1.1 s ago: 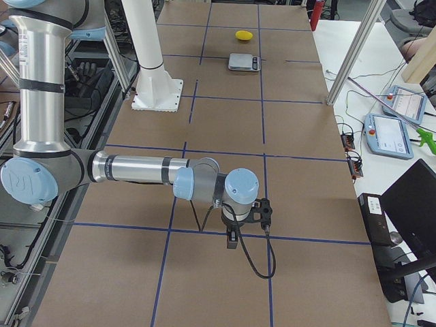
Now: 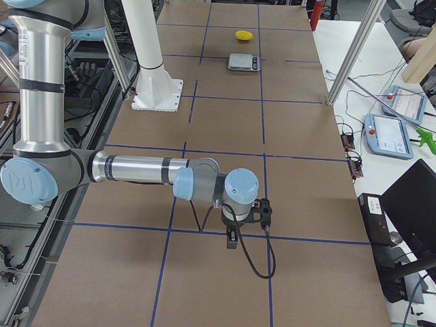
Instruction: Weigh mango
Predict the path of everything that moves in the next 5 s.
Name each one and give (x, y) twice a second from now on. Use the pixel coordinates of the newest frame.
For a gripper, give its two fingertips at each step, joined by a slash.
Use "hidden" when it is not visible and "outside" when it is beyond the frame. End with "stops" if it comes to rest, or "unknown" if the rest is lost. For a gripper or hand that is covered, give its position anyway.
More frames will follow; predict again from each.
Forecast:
yellow mango: (244, 35) (244, 35) (244, 35) (244, 35) (244, 37) (246, 41) (245, 46) (244, 51) (243, 56) stops
right gripper: outside (243, 26)/(245, 21) (243, 32)/(245, 27) (243, 37)/(245, 33) (244, 42)/(245, 37) (246, 46)/(246, 41) (246, 50)/(245, 45) (246, 54)/(244, 49) (246, 58)/(243, 53) outside outside

